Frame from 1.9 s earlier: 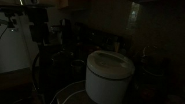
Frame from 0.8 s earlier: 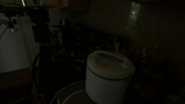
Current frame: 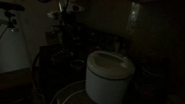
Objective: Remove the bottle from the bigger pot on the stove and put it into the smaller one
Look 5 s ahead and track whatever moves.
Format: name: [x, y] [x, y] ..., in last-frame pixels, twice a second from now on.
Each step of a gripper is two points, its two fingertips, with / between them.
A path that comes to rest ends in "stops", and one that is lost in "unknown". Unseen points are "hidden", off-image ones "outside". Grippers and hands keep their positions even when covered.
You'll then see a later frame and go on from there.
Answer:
gripper: [76, 43]/[71, 40] [87, 41]/[80, 38] [93, 43]/[86, 40] [95, 49]/[89, 46] [96, 53]/[89, 50] [95, 50]/[88, 47] [93, 52]/[87, 49] [93, 54]/[87, 51] [93, 53]/[90, 52] [93, 50]/[89, 48] [91, 39]/[87, 37]

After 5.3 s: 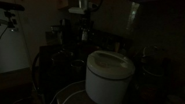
small white-labelled bottle: [85, 35] [77, 40] [70, 45] [67, 50] [72, 54] [76, 57] [76, 59] [75, 62] [75, 65] stops
gripper: [89, 34]/[84, 33] [79, 32]/[75, 31] [69, 41]/[66, 39] [72, 48]/[68, 46] [76, 53]/[73, 50] [80, 55]/[76, 53] [80, 57]/[77, 55] [78, 61]/[75, 59] [78, 64]/[75, 61] [78, 65]/[74, 61] [79, 65]/[73, 59]

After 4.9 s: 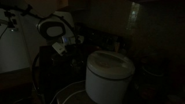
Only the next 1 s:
gripper: [79, 65]/[73, 60] [79, 60]/[73, 55] [76, 46]/[70, 43]

